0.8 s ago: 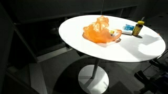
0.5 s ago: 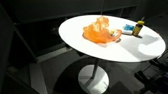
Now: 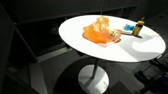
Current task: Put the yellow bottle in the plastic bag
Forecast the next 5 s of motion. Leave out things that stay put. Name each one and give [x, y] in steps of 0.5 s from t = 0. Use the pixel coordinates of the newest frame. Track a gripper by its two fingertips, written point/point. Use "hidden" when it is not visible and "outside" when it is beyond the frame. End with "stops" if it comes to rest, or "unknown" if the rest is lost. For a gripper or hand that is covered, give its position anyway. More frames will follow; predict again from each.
brown bottle with yellow cap and label: [138, 28] [138, 28] [138, 28] [138, 28] [138, 28] [138, 28] [136, 26] [134, 21] [131, 16] [130, 15] [123, 17]
black robot gripper: outside outside [159, 14]/[163, 15] [154, 16]/[159, 16] [146, 19]/[152, 18] [140, 23]/[145, 21] [137, 22]/[141, 20] [135, 16]/[139, 14] [134, 11]/[137, 9] [133, 10]/[136, 8] [126, 12]/[129, 9]

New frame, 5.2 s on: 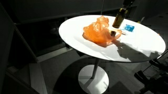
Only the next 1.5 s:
brown bottle with yellow cap and label: [119, 18] [111, 26] [108, 31] [107, 33]
black robot gripper: [122, 13]/[125, 10] [113, 20]/[116, 18] [109, 27]/[112, 24] [111, 21]/[116, 17]

